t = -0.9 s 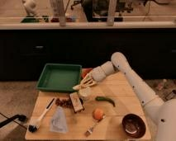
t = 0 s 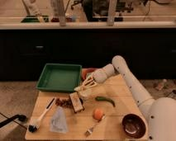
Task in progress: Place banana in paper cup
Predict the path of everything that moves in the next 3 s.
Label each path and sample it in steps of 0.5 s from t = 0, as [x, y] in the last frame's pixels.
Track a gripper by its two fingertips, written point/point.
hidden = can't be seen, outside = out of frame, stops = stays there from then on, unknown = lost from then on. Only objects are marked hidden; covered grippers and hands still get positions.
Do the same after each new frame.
pale banana piece: [79, 88] [80, 89] [81, 89] [82, 90] [83, 90] [83, 91] [84, 92]
robot's right gripper: [84, 88]/[83, 87] [84, 89]/[84, 87] [85, 89]/[85, 88] [86, 90]/[86, 88] [88, 93]/[84, 87] [92, 98]/[82, 82] [92, 98]/[82, 81]

